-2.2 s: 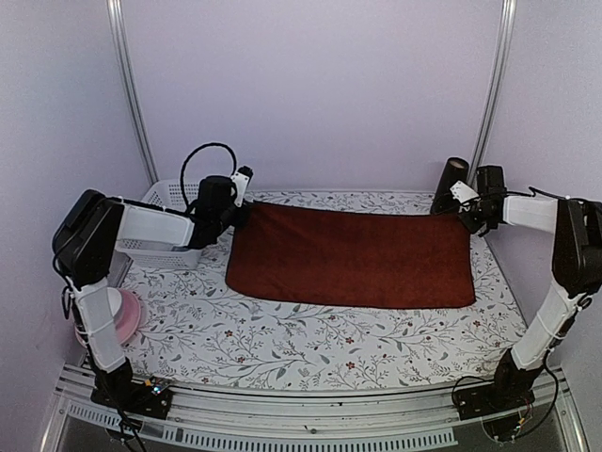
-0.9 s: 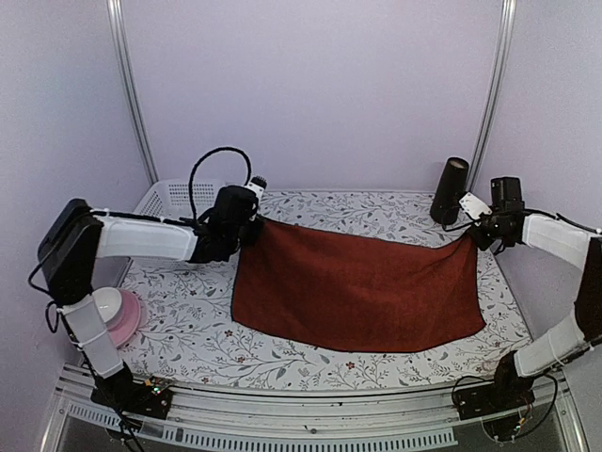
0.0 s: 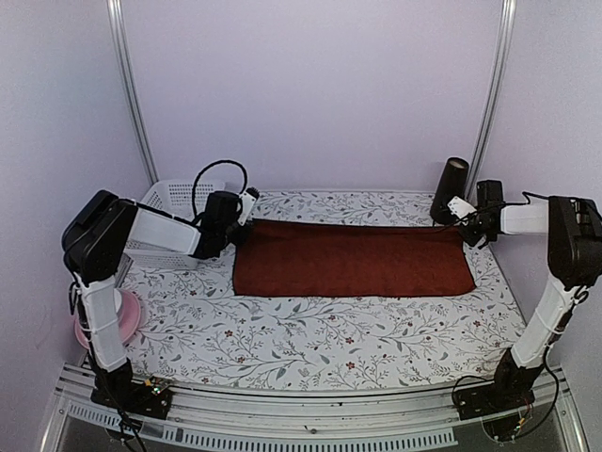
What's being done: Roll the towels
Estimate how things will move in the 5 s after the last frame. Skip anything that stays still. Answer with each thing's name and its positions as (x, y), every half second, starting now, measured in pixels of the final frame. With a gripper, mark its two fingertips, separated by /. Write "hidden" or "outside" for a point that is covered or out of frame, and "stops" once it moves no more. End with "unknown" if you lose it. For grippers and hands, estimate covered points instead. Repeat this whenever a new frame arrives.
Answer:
dark red towel: (352, 261) (349, 269) (354, 273) stops
robot's left gripper: (239, 218)/(239, 219) (234, 227)/(234, 227) (234, 259)/(234, 259) (228, 271)/(228, 271) (226, 273)/(226, 273) (229, 281)/(231, 283) (230, 281)/(230, 281) (232, 286)/(232, 287) (217, 262)/(241, 281) (220, 247)/(242, 258) (226, 255)/(239, 260)
robot's right gripper: (466, 227)/(467, 226) (469, 247)/(470, 246) (472, 263)/(472, 262) (474, 275)/(475, 274) (474, 280)/(475, 279) (475, 285)/(476, 284) (479, 288)/(479, 287) (480, 287)/(481, 286) (484, 294)/(487, 274) (467, 260)/(475, 243) (457, 270)/(469, 262)

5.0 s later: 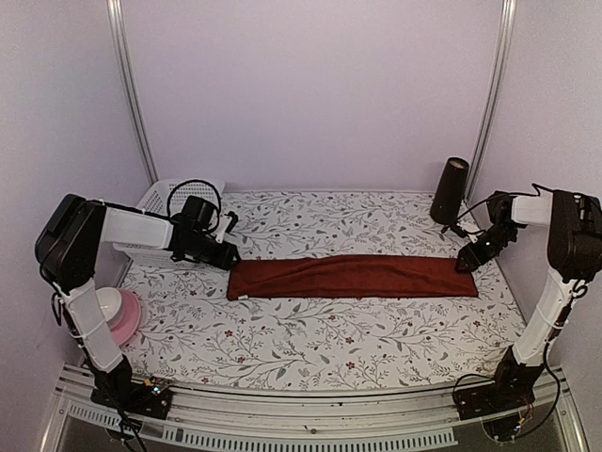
dark red towel: (354, 277) (354, 277) (352, 277) (350, 277) (348, 277) (348, 277) (351, 257) (351, 250) (341, 241) (348, 252) (363, 272)
robot's left gripper: (226, 257)/(239, 261) (231, 264)/(239, 266) (239, 265)/(239, 265) (235, 265)/(235, 265) (233, 262)/(233, 262) (235, 262)/(235, 262) (235, 248)/(235, 248) (207, 230)/(207, 230) (182, 222)/(183, 222) (188, 237)/(188, 237) (228, 242)/(229, 243)
robot's right gripper: (457, 269)/(469, 262) (460, 265)/(473, 259) (464, 260)/(479, 257) (463, 260)/(477, 258) (457, 263)/(468, 263) (459, 263)/(463, 263) (465, 240)/(466, 239) (489, 213)/(490, 213) (499, 222)/(500, 222) (514, 220)/(515, 219) (495, 249)/(496, 249)

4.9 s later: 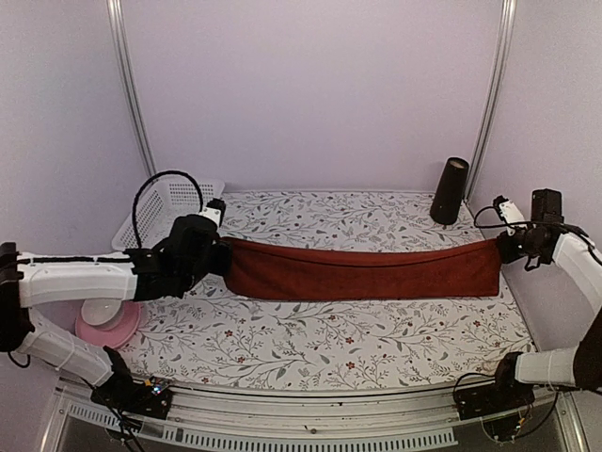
dark red towel: (362, 273) (369, 265) (360, 270) (351, 294) (354, 287) (354, 275) stops
robot's left gripper: (222, 243)/(223, 243) (250, 244)/(250, 245) (225, 251)/(225, 251) (205, 266)/(206, 267) (233, 258)/(233, 258) (234, 253)/(235, 254) (225, 246)/(240, 251) (206, 226)/(239, 235) (206, 257)/(236, 269) (213, 254)/(243, 267) (214, 251)/(245, 266)
robot's right gripper: (499, 243)/(500, 243) (489, 249)/(490, 249) (496, 242)/(497, 241) (485, 267)/(486, 266) (474, 268)/(475, 268) (477, 263)/(480, 261) (475, 261)/(485, 255) (461, 254)/(481, 245) (466, 279)/(482, 274) (461, 282)/(473, 280) (466, 277)/(467, 277)

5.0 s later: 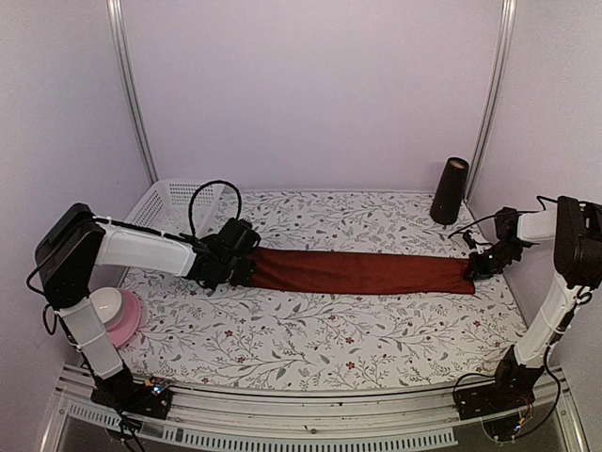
dark red towel: (356, 273) (356, 272) (356, 271) (347, 269) (332, 270) (328, 271) stops
robot's left gripper: (215, 252)/(245, 267) (213, 251)/(244, 267) (215, 249)/(247, 265) (205, 250)/(239, 266) (195, 249)/(230, 264) (197, 249)/(232, 263) (201, 252)/(236, 264) (203, 253)/(238, 266) (202, 255)/(237, 267) (218, 245)/(251, 256) (275, 229)/(293, 237)
robot's right gripper: (466, 277)/(467, 277) (497, 266)/(498, 266) (443, 239)/(443, 239) (370, 238)/(370, 238) (307, 238)/(307, 237) (299, 258)/(299, 258) (315, 238)/(315, 237) (306, 253)/(306, 252) (287, 267)/(289, 258) (327, 245)/(333, 231) (383, 267)/(388, 252)

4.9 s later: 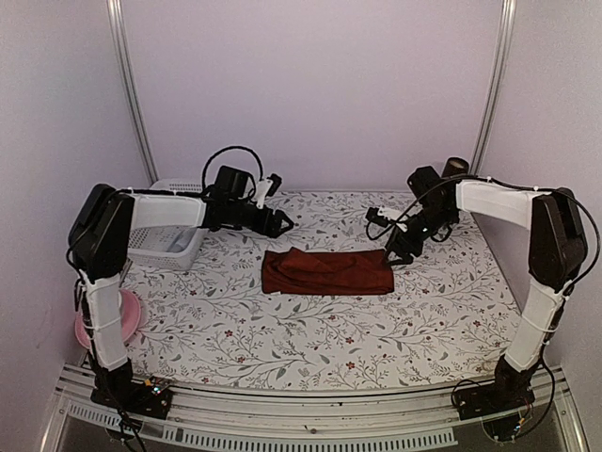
robot's left gripper: (272, 219)/(292, 227) (279, 246)/(293, 251) (287, 252)/(295, 254) (293, 248)/(295, 249) (293, 250)/(293, 250) (287, 242)/(288, 242) (276, 241)/(279, 241) (287, 229)/(296, 230) (289, 249)/(295, 250) (293, 250)/(293, 251) (294, 244)/(294, 244)
robot's right gripper: (382, 264)/(387, 249) (382, 271)/(387, 256) (382, 273)/(387, 258) (382, 276)/(387, 262) (383, 277)/(389, 263) (385, 270)/(393, 258) (385, 269)/(395, 257) (385, 263)/(395, 250) (387, 260)/(399, 245) (388, 257)/(402, 242) (386, 253)/(401, 239)

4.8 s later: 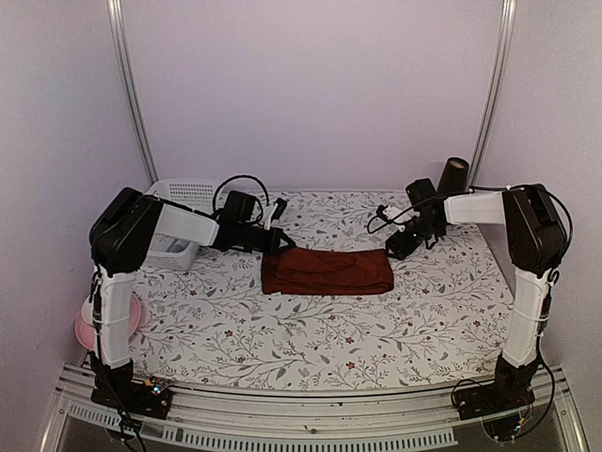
robot's left gripper: (294, 245)/(294, 246) (292, 244)/(295, 244) (292, 243)/(295, 243) (293, 246)/(293, 246) (285, 251)/(285, 251) (290, 234)/(299, 235) (295, 245)/(303, 247) (296, 247)/(302, 248) (297, 249)/(297, 249) (279, 239)/(279, 239) (273, 251)/(273, 251)
robot's right gripper: (387, 254)/(402, 240) (378, 256)/(393, 241) (376, 261)/(392, 245) (380, 259)/(396, 244) stops

